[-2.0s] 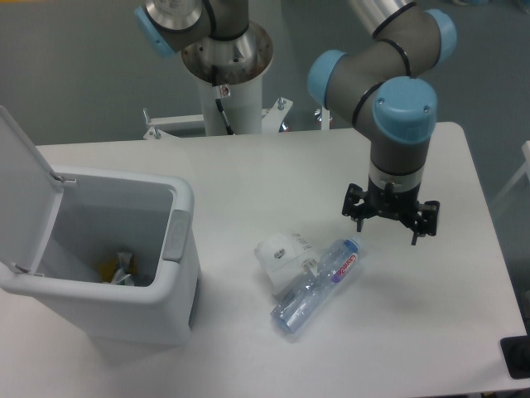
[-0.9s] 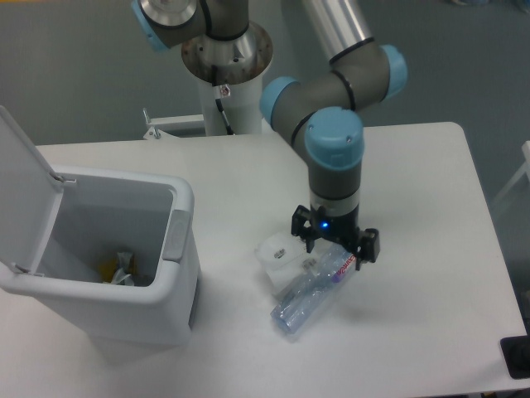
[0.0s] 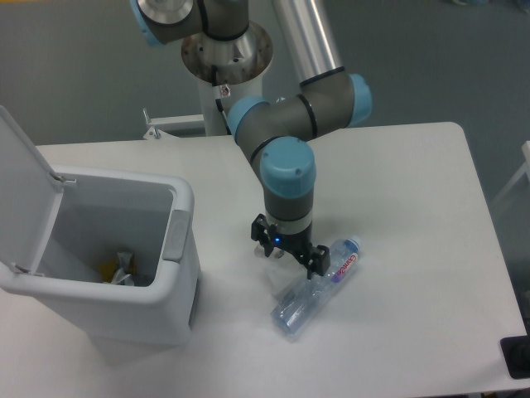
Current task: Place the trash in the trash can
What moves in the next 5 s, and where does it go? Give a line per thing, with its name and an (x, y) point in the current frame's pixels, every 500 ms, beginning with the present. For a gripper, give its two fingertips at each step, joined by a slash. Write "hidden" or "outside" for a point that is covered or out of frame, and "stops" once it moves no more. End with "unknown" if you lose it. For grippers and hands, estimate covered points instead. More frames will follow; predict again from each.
crumpled white wrapper: (285, 260) (278, 262) (271, 263) (267, 265) (277, 289) (222, 254) (139, 248) (131, 261) (135, 266) stops
gripper: (312, 275)/(273, 254) (293, 281)/(256, 258) (263, 263)/(263, 263) (267, 258)/(267, 258) (288, 286)/(288, 286) (228, 243)/(228, 243) (138, 239)/(138, 239) (156, 250)/(96, 210) (198, 262)/(136, 226) (318, 320)/(257, 294) (368, 326)/(315, 310)

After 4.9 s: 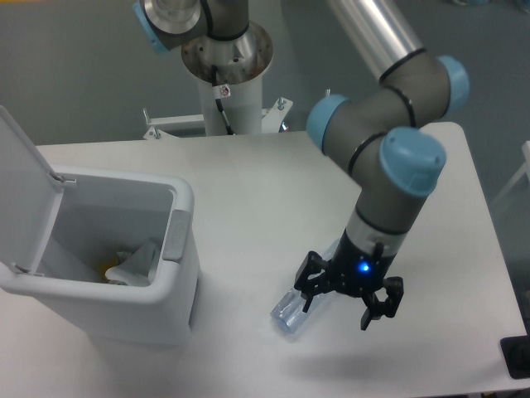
clear plastic bottle: (316, 286) (316, 286) (316, 286) (316, 286) (316, 287) (319, 294) (326, 298) (305, 263) (209, 200) (116, 192) (128, 230)
gripper: (370, 325)/(316, 310) (342, 325)/(295, 306) (323, 323)/(280, 303) (316, 330)/(274, 310) (311, 332)/(285, 319) (311, 334)/(301, 330) (329, 332)/(317, 328) (321, 283)/(305, 276) (224, 185)/(206, 171) (91, 195)/(75, 178) (115, 241)/(62, 178)

